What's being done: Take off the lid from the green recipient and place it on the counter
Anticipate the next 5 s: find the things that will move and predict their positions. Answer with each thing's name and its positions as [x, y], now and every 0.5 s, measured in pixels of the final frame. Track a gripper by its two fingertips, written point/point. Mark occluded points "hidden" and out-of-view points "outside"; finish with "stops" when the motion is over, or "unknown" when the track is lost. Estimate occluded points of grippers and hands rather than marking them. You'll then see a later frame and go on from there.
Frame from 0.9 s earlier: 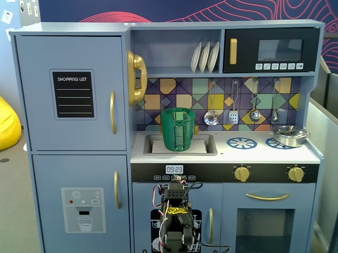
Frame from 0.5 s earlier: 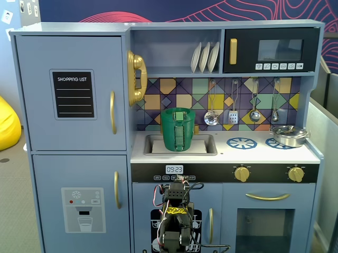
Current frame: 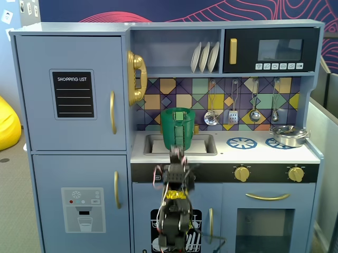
green round lid: [178, 114] [178, 114] [178, 114] [178, 114] [178, 114] [184, 110] [216, 107] [240, 120] [241, 145] stops
black robot gripper: [181, 168]/[176, 168] [184, 132]/[172, 132] [186, 118]/[170, 118] [186, 115]/[173, 115] [185, 114]/[175, 114] [188, 110]/[179, 110] [217, 109]/[209, 107] [241, 124]/[232, 121] [241, 146]/[231, 143] [234, 148]/[222, 145] [208, 159]/[199, 156]

